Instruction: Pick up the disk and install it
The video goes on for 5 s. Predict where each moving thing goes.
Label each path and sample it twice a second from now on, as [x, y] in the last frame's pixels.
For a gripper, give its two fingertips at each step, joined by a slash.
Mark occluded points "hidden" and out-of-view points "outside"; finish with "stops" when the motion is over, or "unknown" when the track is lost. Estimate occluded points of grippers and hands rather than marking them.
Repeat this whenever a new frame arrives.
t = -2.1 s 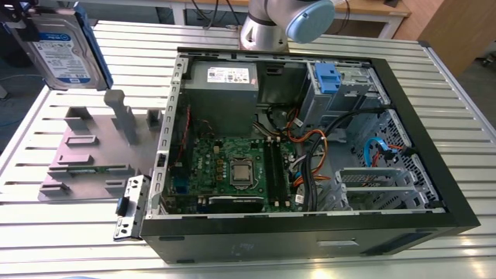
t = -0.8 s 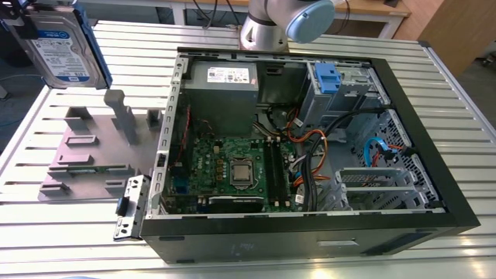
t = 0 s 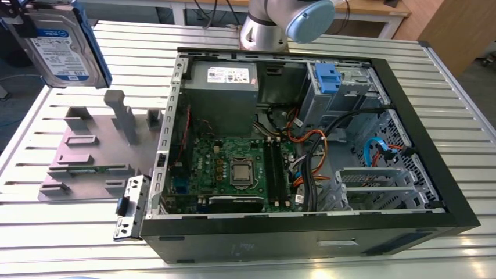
hard drive in blue caddy: [64, 47] [64, 46] [64, 46] [63, 44] [63, 43] [63, 41] [64, 39] stops
gripper: [40, 27]/[32, 37] [40, 27]/[32, 36] [39, 26]/[31, 36] [39, 26]/[31, 35] [38, 24]/[30, 34] [40, 21]/[32, 31] [39, 20]/[32, 29] stops

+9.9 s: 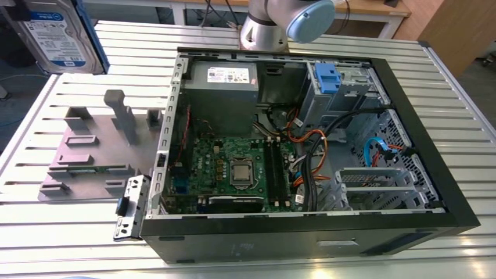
hard drive in blue caddy: [60, 31] [59, 30] [58, 28] [58, 27] [57, 25] [56, 24] stops
gripper: [33, 10]/[25, 20] [33, 10]/[25, 19] [31, 6]/[22, 16] [30, 5]/[22, 15] [29, 3]/[21, 13] [29, 3]/[20, 12] [28, 2]/[20, 12] stops

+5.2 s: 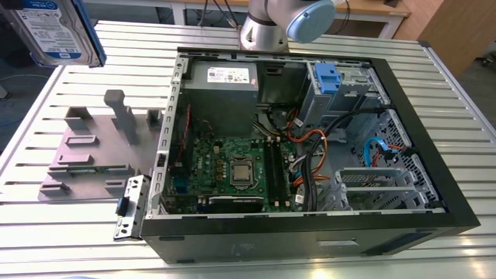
hard drive in blue caddy: [54, 21] [53, 19] [52, 18] [52, 17] [52, 16] [51, 15] [51, 14] [50, 14] stops
gripper: outside/[18, 8] outside/[16, 6] outside/[15, 5] outside/[15, 5] outside/[14, 3] outside/[13, 2] outside/[13, 1] outside outside outside outside

